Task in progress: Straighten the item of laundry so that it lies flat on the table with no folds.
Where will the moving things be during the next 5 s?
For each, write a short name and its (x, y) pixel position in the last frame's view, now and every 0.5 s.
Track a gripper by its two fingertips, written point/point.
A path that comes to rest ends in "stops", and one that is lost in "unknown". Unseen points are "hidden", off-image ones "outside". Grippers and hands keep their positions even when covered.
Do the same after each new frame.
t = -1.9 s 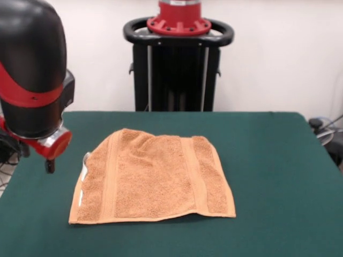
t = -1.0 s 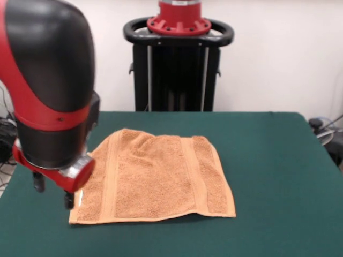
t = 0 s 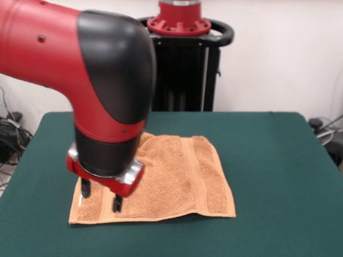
gripper: (112, 206)/(91, 197) (156, 225)/(134, 217) (186, 225)/(165, 218) (215, 227)/(194, 221) (235, 224)/(215, 219) (250, 205)/(230, 200) (252, 198)/(233, 192) (237, 196)/(218, 188) (221, 191)/(203, 183) (211, 192)/(193, 183) (206, 211)/(188, 203)

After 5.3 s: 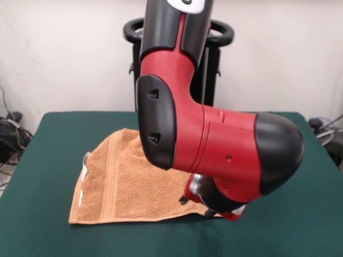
gripper: (206, 212)/(188, 204) (205, 213)/(187, 205) (207, 206)/(189, 198) (207, 195)/(189, 187) (213, 194)/(195, 187) (222, 204)/(201, 197) (223, 193)/(204, 186) (221, 185)/(203, 179) (218, 189)/(201, 183) (214, 196)/(198, 189) (214, 196)/(198, 189)

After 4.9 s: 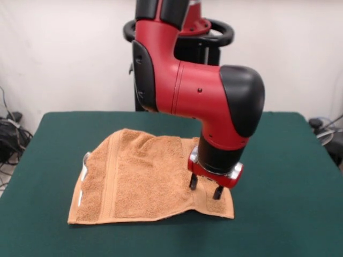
gripper: (214, 196)/(198, 189) (214, 197)/(198, 189) (214, 197)/(198, 189) (214, 197)/(198, 190) (214, 197)/(198, 190) (214, 197)/(198, 190) (214, 197)/(198, 189) (214, 198)/(198, 189) (209, 198)/(209, 198) stops

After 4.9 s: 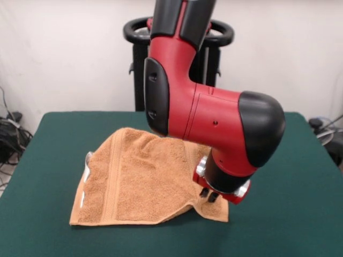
orange towel: (150, 182) (149, 183) (150, 185) (151, 189) (155, 194) (158, 198) (159, 199) (162, 204) (169, 213) (174, 218) (174, 218)
gripper: (208, 199)/(208, 199) (208, 202)/(208, 202) (208, 209)/(208, 209) (209, 217)/(209, 217) (213, 227)/(213, 227) (216, 234)/(216, 234) (216, 235)/(216, 235) (219, 245)/(219, 245) outside outside outside

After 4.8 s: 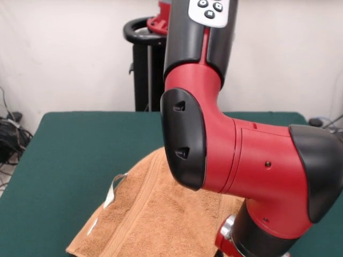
gripper: outside outside outside/(159, 249) (19, 193)/(6, 179) outside outside outside (17, 181)/outside (41, 189)/(21, 185) (49, 192)/(30, 188) (66, 186)/(46, 183)

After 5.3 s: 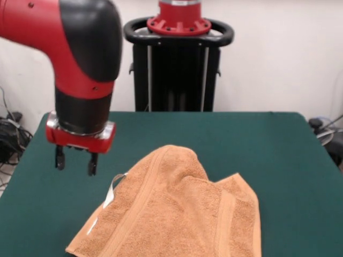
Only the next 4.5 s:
gripper: (89, 173)/(68, 169) (99, 170)/(77, 166) (100, 171)/(78, 167) (102, 169)/(82, 166) (104, 159)/(84, 155) (106, 159)/(86, 155) (102, 151)/(81, 147) (100, 148)/(79, 143) (86, 166)/(63, 159) (89, 167)/(66, 160)

